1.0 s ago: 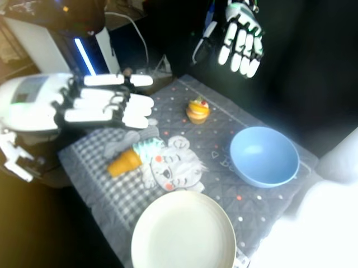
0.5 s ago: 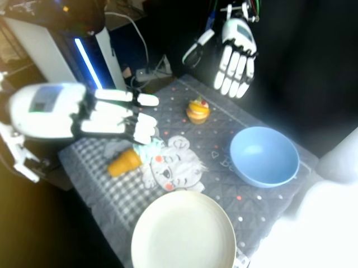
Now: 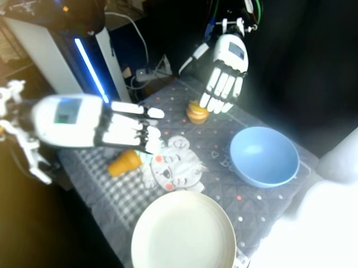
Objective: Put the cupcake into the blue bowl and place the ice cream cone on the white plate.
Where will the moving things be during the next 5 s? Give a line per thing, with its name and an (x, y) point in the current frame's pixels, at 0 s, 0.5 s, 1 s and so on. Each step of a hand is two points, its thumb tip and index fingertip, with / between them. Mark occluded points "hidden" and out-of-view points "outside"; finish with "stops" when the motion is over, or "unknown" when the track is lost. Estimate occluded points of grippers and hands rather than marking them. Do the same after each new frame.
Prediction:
cupcake with yellow frosting: (198, 111) (198, 111) (198, 111) (198, 111) (198, 111) (197, 110) (198, 107) (209, 106) (232, 108) (255, 110) (273, 121)
toy ice cream cone: (135, 157) (135, 157) (135, 157) (135, 157) (135, 157) (136, 157) (136, 154) (140, 158) (149, 176) (158, 194) (172, 213)
left robot hand: (122, 118)/(163, 114) (123, 131)/(163, 135) (125, 140)/(164, 147) (126, 146)/(163, 155) (127, 149)/(163, 161) (129, 150)/(156, 162) (129, 149)/(146, 160) (132, 153)/(152, 165) (141, 167)/(166, 184) (150, 182)/(181, 203) (163, 199)/(197, 223)
right robot hand: (180, 75)/(202, 106) (176, 80)/(193, 113) (175, 84)/(189, 118) (177, 88)/(189, 120) (180, 92)/(190, 123) (184, 97)/(191, 122) (189, 100)/(193, 116) (199, 101)/(205, 116) (218, 105)/(230, 120) (237, 108)/(254, 123) (252, 120)/(273, 135)

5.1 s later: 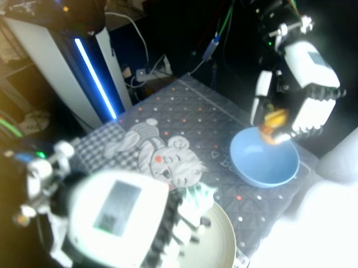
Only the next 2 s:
cupcake with yellow frosting: (275, 126) (270, 143) (263, 151) (258, 155) (253, 159)
toy ice cream cone: (177, 217) (182, 223) (184, 221) hidden hidden
left robot hand: (167, 203)/(201, 228) (173, 210)/(207, 238) (175, 208)/(209, 236) (177, 207)/(222, 237) (180, 205)/(232, 239)
right robot hand: (253, 125)/(276, 140) (251, 141)/(270, 157) (246, 148)/(263, 166) (246, 149)/(271, 174) (247, 150)/(277, 180)

